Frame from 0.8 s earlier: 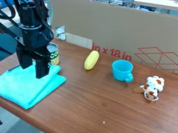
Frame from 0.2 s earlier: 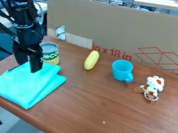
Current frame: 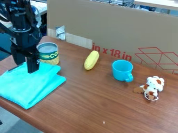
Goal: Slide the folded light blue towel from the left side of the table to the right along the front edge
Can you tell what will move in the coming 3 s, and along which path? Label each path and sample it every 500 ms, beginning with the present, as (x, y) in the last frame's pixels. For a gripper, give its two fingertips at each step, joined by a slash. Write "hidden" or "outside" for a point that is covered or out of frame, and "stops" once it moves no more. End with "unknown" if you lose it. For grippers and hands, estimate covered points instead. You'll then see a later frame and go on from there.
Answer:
folded light blue towel: (28, 83) (28, 83) (38, 87) (63, 95) (82, 102) (92, 109) (89, 116)
black robot gripper: (20, 64)/(33, 72) (19, 76)/(31, 84) (30, 82)/(41, 91) (55, 88)/(67, 98) (72, 94)/(85, 105) (81, 101)/(95, 111) (76, 105)/(92, 116)

